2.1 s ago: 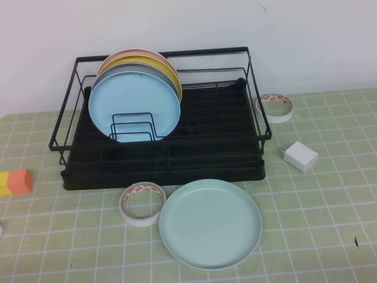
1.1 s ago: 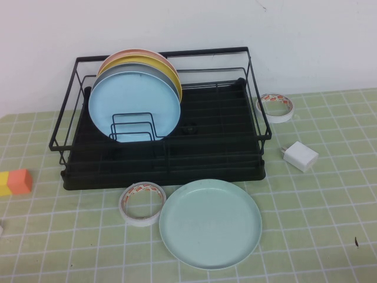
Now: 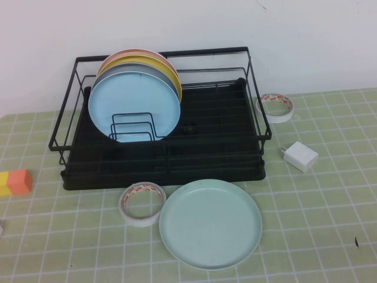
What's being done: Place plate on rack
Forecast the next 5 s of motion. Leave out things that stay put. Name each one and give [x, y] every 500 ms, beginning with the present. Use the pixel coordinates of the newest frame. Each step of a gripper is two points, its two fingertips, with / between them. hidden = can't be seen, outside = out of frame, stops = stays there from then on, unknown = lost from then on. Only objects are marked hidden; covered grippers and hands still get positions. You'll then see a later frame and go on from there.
pale green plate: [210, 224] [210, 224] [210, 224] [210, 224] [210, 224] [203, 230] [209, 243] [192, 231] [164, 220] [132, 231] [126, 223]
robot's left gripper: outside outside outside [5, 253]/[5, 253] [5, 250]/[5, 250] [4, 249]/[4, 249] [7, 249]/[7, 249] [22, 251]/[23, 250] [78, 248]/[96, 238] [90, 237]/[96, 238] [92, 230]/[99, 236]
robot's right gripper: outside outside [333, 224]/[333, 224] [263, 229]/[264, 228] [254, 216]/[269, 211] [244, 220]/[250, 218] [246, 221]/[247, 220] [245, 187]/[245, 186] [201, 179]/[202, 179] [178, 180]/[179, 179] [181, 175]/[193, 145]

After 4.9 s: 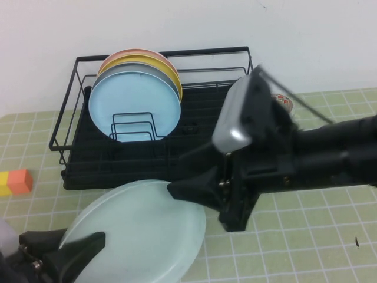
pale green plate: [133, 236] [99, 167] [113, 96] [127, 103] [132, 117] [131, 122] stops
robot's left gripper: [92, 234]/[99, 240] [56, 154]/[65, 161] [83, 73]/[89, 82] [119, 85]/[122, 92] [130, 100]/[132, 107] [137, 88]/[144, 108] [110, 42]/[115, 50] [14, 20]/[14, 20] outside outside outside
robot's right gripper: [175, 185]/[185, 161] [288, 171]/[291, 161] outside outside outside outside outside outside outside outside outside

